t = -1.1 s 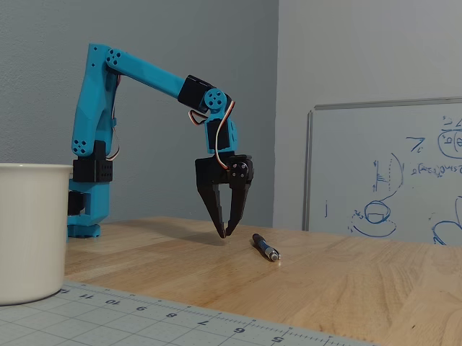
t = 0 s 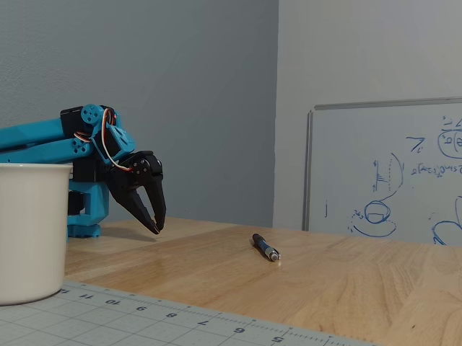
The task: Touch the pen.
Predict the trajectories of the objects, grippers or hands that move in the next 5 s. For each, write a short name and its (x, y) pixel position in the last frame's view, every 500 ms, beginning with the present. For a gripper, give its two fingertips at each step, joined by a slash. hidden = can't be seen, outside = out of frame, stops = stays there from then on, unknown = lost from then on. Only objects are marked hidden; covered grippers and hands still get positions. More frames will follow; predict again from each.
black robot gripper: (157, 234)/(160, 230) (157, 234)/(160, 230) (159, 233)/(162, 228) (200, 197)/(204, 192) (227, 231)/(231, 227) (237, 245)/(240, 242) (244, 243)/(247, 239) (260, 241)/(264, 237) (276, 238)/(281, 234) (294, 247)/(299, 243) (302, 251)/(308, 247)

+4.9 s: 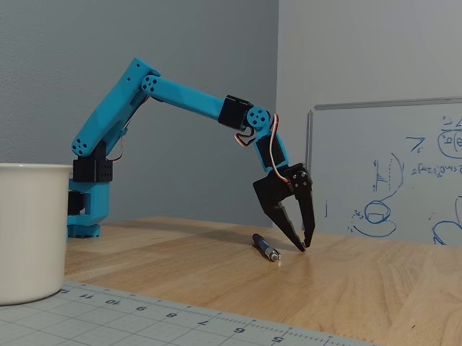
black robot gripper: (302, 251)/(308, 247) (288, 246)/(293, 242) (266, 227)/(271, 223) (265, 199)/(269, 195) (261, 210)/(266, 205) (259, 207)/(264, 203) (256, 220)/(260, 216) (256, 233)/(261, 230) (259, 234)/(264, 230) stops

